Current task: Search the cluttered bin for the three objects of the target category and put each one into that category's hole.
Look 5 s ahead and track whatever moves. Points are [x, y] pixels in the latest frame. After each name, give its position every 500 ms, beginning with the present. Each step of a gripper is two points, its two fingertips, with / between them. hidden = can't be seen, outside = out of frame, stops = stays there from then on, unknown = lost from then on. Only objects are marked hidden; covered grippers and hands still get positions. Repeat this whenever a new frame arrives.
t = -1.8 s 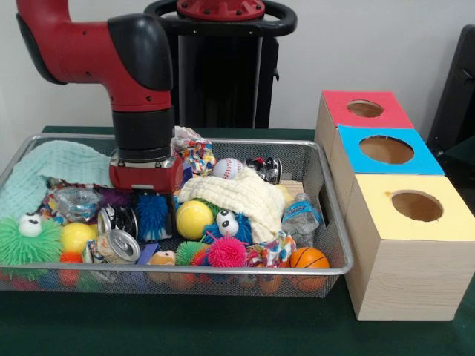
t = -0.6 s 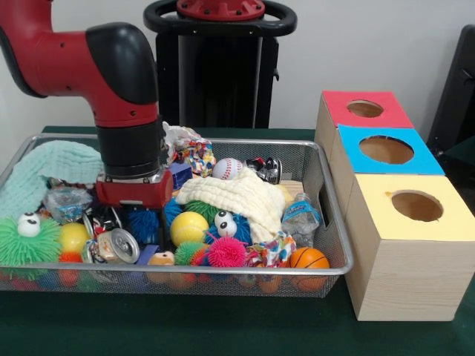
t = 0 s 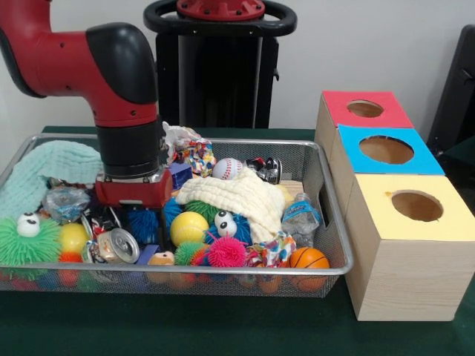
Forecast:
crushed black and red can: [102, 223] [92, 217] [86, 217] [89, 217] stops
pink spiky ball: [226, 254] [226, 254] [226, 254] [226, 254] [226, 254] [226, 254] [237, 257] [251, 260] [246, 260] [235, 260] [231, 263]
small green spiky ball: [191, 257] [191, 257] [191, 257] [191, 257] [191, 257] [191, 257] [207, 250] [227, 240] [218, 241] [193, 250] [182, 253]
small orange spiky ball: [206, 263] [206, 263] [206, 263] [206, 263] [206, 263] [206, 263] [211, 263] [220, 263] [212, 264] [197, 268] [192, 268]
small blue spiky ball: [220, 272] [220, 272] [220, 272] [220, 272] [220, 272] [220, 272] [225, 270] [233, 267] [226, 266] [213, 267] [208, 268]
gripper: [157, 247]/[131, 246] [152, 239]/[126, 239] [134, 214]/[106, 212] [119, 213]/[90, 211] [110, 216]/[81, 214] [124, 220]/[95, 218] [191, 248]/[163, 245] [241, 262]/[213, 257] [231, 261]/[204, 255] [206, 260]/[180, 254] [191, 259]/[166, 252]

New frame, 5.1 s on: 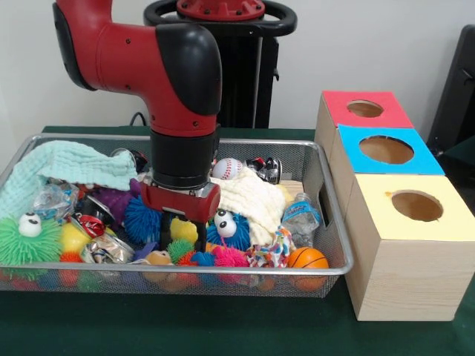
tan plush monkey: [163, 269] [163, 269] [158, 268] [148, 263] [136, 257] stops
purple toy block: [141, 262] [140, 261] [135, 256] [125, 254] [115, 252] [114, 252] [114, 252] [114, 251] stops
crushed silver can: [108, 251] [106, 251] [102, 251] [96, 247] [88, 244] [86, 243] [86, 243] [87, 243] [88, 243] [91, 244] [93, 244]
crushed black and red can: [92, 216] [92, 216] [90, 214] [90, 212] [88, 211] [87, 211] [86, 210] [84, 209] [79, 210] [75, 210] [75, 210]
pink spiky ball: [230, 264] [230, 264] [225, 265] [213, 268] [198, 268] [196, 267] [196, 268] [196, 271] stops
small green spiky ball: [181, 253] [180, 254] [175, 253] [162, 251] [152, 252] [151, 252] [151, 252] [152, 251] [155, 249] stops
small orange spiky ball: [191, 268] [190, 267] [184, 265] [173, 263] [158, 259] [155, 258] [156, 258] [159, 259] [161, 259] stops
small blue spiky ball: [207, 268] [207, 268] [201, 266] [190, 264] [175, 261] [173, 260] [174, 260] [175, 263] stops
gripper: [192, 258]/[166, 252] [191, 256]/[165, 250] [181, 254]/[156, 248] [169, 254]/[144, 249] [147, 248]/[123, 245] [148, 248]/[123, 245] [148, 244]/[123, 243] [133, 243]/[133, 243] [126, 242]/[126, 242] [131, 242]/[106, 241] [132, 241]/[106, 240]

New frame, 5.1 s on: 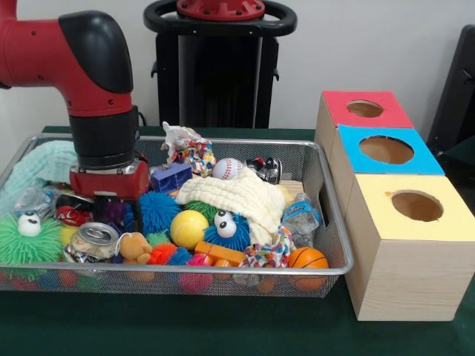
gripper: [133, 240]/[107, 239] [138, 221]/[111, 220] [118, 179]/[92, 176] [124, 184]/[99, 181] [146, 191]/[120, 189] [144, 192]/[119, 191] [118, 213]/[91, 210] [125, 224]/[97, 222] [133, 226]/[103, 224] [138, 227]/[108, 225] [122, 229]/[92, 226]

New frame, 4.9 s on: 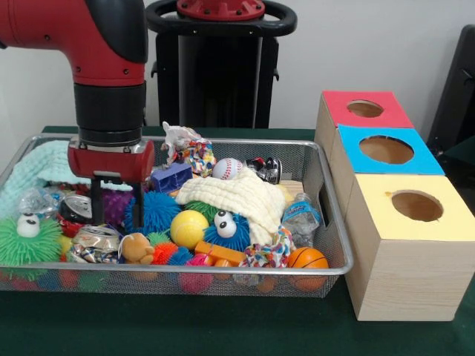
tan plush monkey: [138, 254] [137, 256] [131, 263] stops
crushed silver can: [95, 246] [91, 246] [86, 246] [84, 245] [82, 243] [81, 242] [80, 241] [83, 241] [88, 243] stops
gripper: [133, 226]/[103, 224] [115, 235]/[86, 231] [106, 241]/[77, 236] [104, 241]/[75, 235] [102, 239]/[73, 232] [95, 228]/[66, 221] [94, 224]/[65, 217] [93, 222]/[65, 215] [103, 213]/[76, 205] [132, 206]/[105, 198] [183, 247]/[157, 240]

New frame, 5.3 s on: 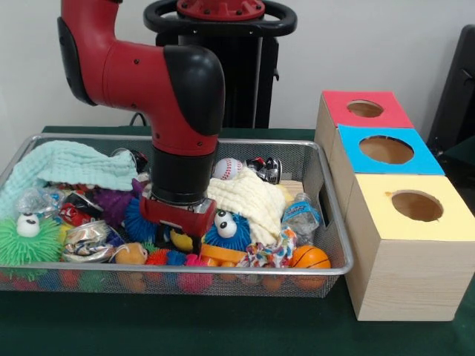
crushed silver can: [88, 243] [88, 243] [88, 243] [87, 243] [86, 243] [86, 243] [86, 243] [84, 242] [81, 241] stops
gripper: [186, 269]/[161, 261] [184, 268]/[159, 260] [183, 264]/[157, 255] [183, 258]/[157, 250] [179, 260]/[152, 251] [177, 257]/[151, 248] [176, 248]/[150, 239] [153, 247]/[126, 236] [122, 243]/[95, 232] stops

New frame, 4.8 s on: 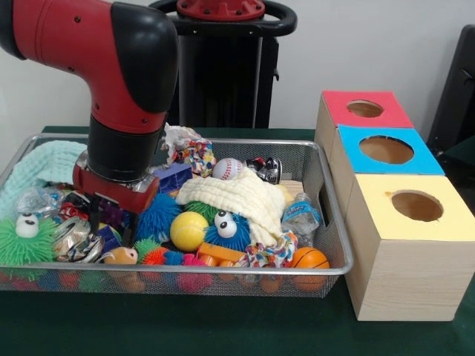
tan plush monkey: [124, 268] [124, 268] [126, 269] [128, 270] [129, 269] [128, 269] [126, 269] [126, 269] [130, 251] [129, 210] [169, 197]
purple toy block: [108, 240] [108, 240] [111, 240] [114, 243] [120, 244] [125, 242] [126, 240] [126, 240] [125, 220] [125, 176] [165, 160]
crushed silver can: [77, 241] [79, 241] [81, 242] [83, 243] [84, 244] [89, 243] [94, 240] [94, 240] [92, 242] [102, 245] [112, 245]
small green spiky ball: [147, 251] [147, 251] [148, 252] [148, 253] [147, 254] [150, 255] [154, 256] [154, 256] [157, 249] [149, 253] [151, 254]
gripper: [118, 242]/[91, 231] [119, 243]/[92, 232] [125, 246]/[99, 236] [132, 252]/[105, 242] [140, 263]/[112, 255] [142, 270]/[113, 263] [128, 266]/[127, 266] [128, 266]/[127, 265] [134, 254]/[132, 254] [131, 202]/[130, 202] [176, 190]/[175, 190]

